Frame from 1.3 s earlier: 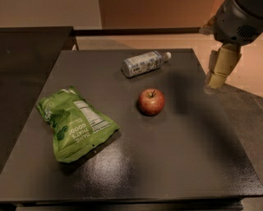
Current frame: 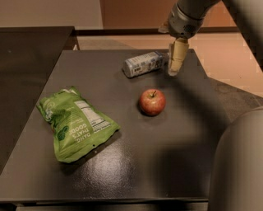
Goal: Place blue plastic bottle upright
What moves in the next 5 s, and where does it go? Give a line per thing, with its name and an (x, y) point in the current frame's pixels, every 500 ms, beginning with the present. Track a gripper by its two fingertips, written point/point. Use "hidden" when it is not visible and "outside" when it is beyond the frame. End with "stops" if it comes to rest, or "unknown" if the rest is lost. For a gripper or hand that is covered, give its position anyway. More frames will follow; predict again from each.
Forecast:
clear plastic bottle with blue label: (145, 64) (145, 64) (145, 64) (145, 64) (145, 64) (145, 64) (145, 65) (146, 65) (146, 63) (146, 60) (145, 55)
robot gripper: (172, 75)/(159, 30) (164, 68)/(149, 26) (160, 67)/(143, 26) (158, 69)/(140, 30) (159, 73)/(139, 36) (159, 76)/(139, 41) (156, 76)/(141, 50) (153, 74)/(144, 56) (153, 71)/(144, 55) (153, 67)/(143, 52) (154, 62)/(142, 49)

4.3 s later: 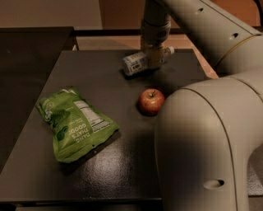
clear plastic bottle with blue label: (146, 61) (145, 57) (141, 54) (135, 53) (129, 52) (126, 46) (123, 41) (119, 35) (114, 29) (111, 25) (112, 25)
robot gripper: (152, 68)/(143, 54) (154, 64)/(142, 50) (150, 61)/(137, 47) (144, 60)/(131, 45) (138, 59)/(125, 43) (135, 53)/(119, 38) (131, 47)/(114, 33) (119, 37)/(112, 26) (107, 27)/(110, 19) (99, 22)/(109, 16) (99, 24)/(109, 17)

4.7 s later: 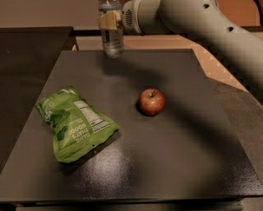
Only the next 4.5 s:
clear plastic bottle with blue label: (111, 25) (112, 25) (114, 26) (117, 30) (121, 35) (124, 38) (127, 42) (128, 46) (129, 49) (129, 52)
robot gripper: (98, 23)/(109, 16) (99, 24)/(110, 17) (101, 27)/(112, 20) (105, 31)/(115, 24) (109, 37)/(120, 30) (112, 42)/(123, 34) (115, 47)/(126, 39) (117, 51)/(128, 43) (118, 54)/(129, 46) (119, 56)/(129, 49)

